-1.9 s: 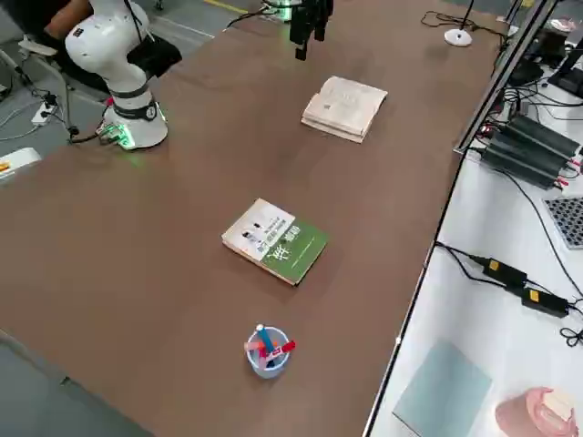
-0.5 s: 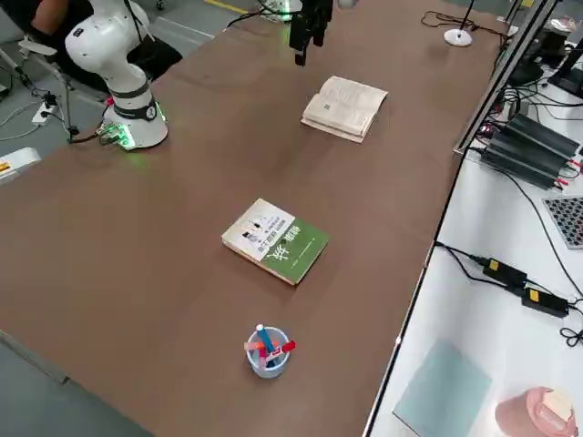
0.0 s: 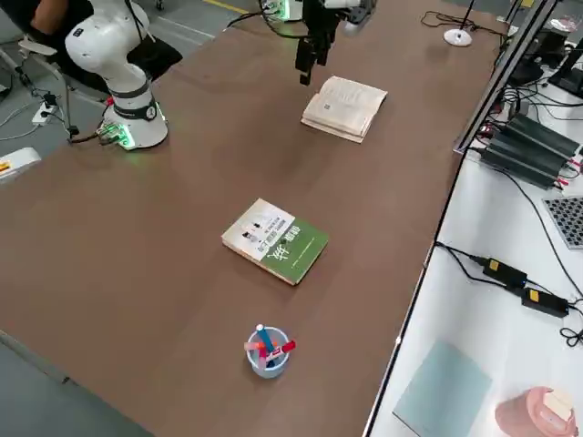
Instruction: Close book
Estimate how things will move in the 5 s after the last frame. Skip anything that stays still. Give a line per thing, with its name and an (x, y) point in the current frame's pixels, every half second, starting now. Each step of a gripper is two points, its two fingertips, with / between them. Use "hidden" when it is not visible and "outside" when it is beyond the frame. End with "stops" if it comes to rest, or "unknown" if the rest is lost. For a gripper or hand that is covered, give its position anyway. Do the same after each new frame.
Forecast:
robot's left gripper: outside outside (386, 15)/(407, 11) (385, 31)/(405, 29) (384, 44)/(405, 42) (378, 54)/(399, 53) (376, 64)/(397, 63) (377, 65)/(398, 64) (377, 64)/(398, 63) (376, 68)/(398, 67) (375, 73)/(397, 72)
robot's right gripper: (306, 83)/(322, 65) (315, 101)/(327, 84) (329, 105)/(334, 98) (339, 107)/(340, 106) (345, 103)/(345, 102) (345, 98)/(345, 98) (349, 102)/(349, 102) (347, 110)/(347, 109) (348, 108)/(348, 108) (344, 107)/(344, 107) (339, 114)/(339, 114)

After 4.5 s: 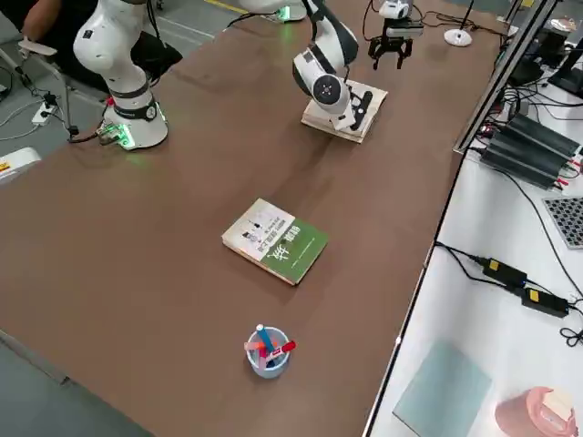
robot's left gripper: (376, 68)/(398, 67) (375, 73)/(397, 72) (375, 75)/(396, 74) (374, 78)/(396, 78) (375, 80)/(397, 80) (378, 80)/(400, 80) (383, 83)/(405, 83) (387, 83)/(410, 82) (388, 82)/(410, 82) (389, 80)/(409, 83) (384, 82)/(403, 86)
robot's right gripper: (344, 107)/(344, 107) (339, 114)/(339, 114) (337, 116)/(337, 116) (338, 115)/(338, 114) (337, 117)/(337, 117) (336, 118)/(336, 117) (335, 120)/(335, 120) stops

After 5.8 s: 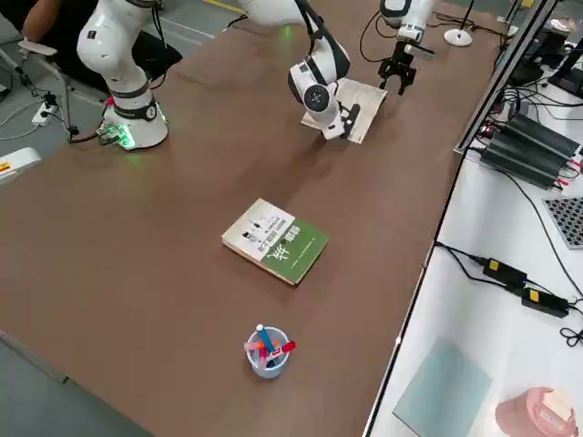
robot's left gripper: (383, 88)/(400, 93) (378, 92)/(393, 98) (375, 95)/(388, 101) (372, 96)/(384, 103) stops

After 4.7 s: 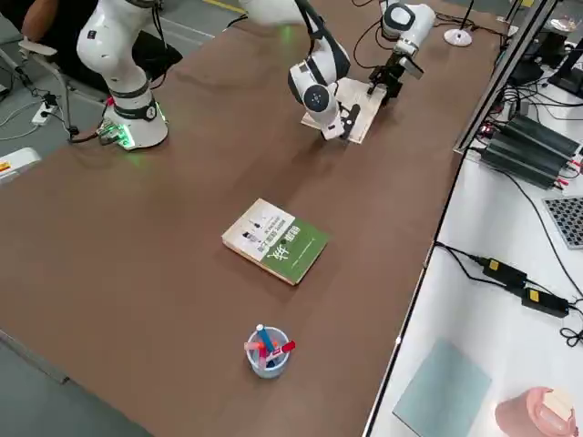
white paperback book: (344, 109) (345, 108) (345, 106) (345, 106) (345, 104) (345, 102) (345, 103) (342, 108) (338, 119) stops
robot's left gripper: (371, 93)/(383, 102) (370, 92)/(382, 102) (368, 89)/(379, 101) (369, 87)/(379, 99) (369, 82)/(377, 95) (372, 75)/(378, 89) (372, 72)/(377, 87) (372, 71)/(376, 85) (372, 69)/(377, 84) (378, 60)/(382, 74) (383, 50)/(388, 63)

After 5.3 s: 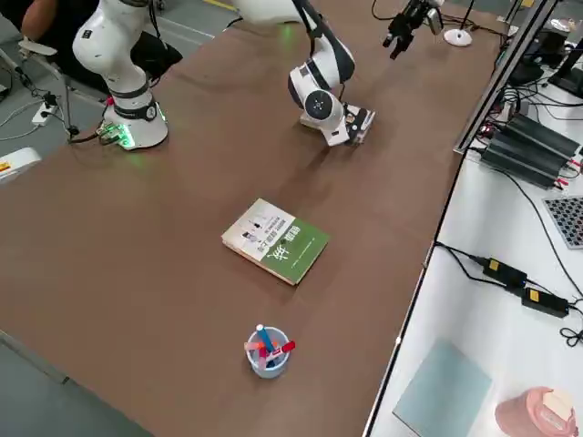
robot's left gripper: (386, 46)/(392, 57) (397, 34)/(406, 41) (412, 11)/(422, 15) outside outside outside outside outside outside outside outside
robot's right gripper: (340, 124)/(340, 124) (338, 130)/(338, 130) (338, 139)/(339, 139) (341, 152)/(341, 142) (343, 167)/(342, 145) (347, 165)/(347, 141) (343, 113)/(350, 93) (332, 80)/(342, 59) (317, 61)/(331, 41) (313, 57)/(328, 38) (310, 60)/(326, 41)

